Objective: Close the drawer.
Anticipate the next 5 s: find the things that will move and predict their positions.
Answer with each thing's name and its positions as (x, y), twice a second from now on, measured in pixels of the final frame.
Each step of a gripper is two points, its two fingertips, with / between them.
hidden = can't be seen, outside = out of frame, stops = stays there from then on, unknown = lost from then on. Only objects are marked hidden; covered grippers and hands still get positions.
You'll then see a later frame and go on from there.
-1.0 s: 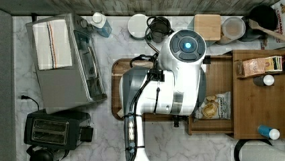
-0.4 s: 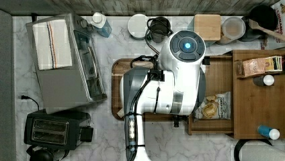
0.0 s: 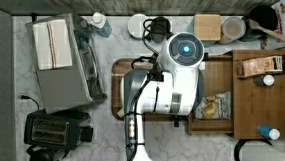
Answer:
wooden drawer with black handle: (210, 94) (210, 94) (210, 94) (210, 94) (210, 94) (212, 94) (221, 94) (238, 94) (246, 94) stops
bag of potato chips: (212, 106) (212, 106) (212, 106) (212, 106) (212, 106) (213, 106) (222, 106) hidden hidden hidden hidden
gripper: (166, 72)/(162, 69) (167, 71)/(164, 69) (164, 74)/(160, 73) (158, 80)/(154, 80) (160, 83)/(157, 83) (171, 86)/(168, 86) (185, 87)/(182, 87) (206, 85)/(203, 86) (219, 86)/(216, 86) stops

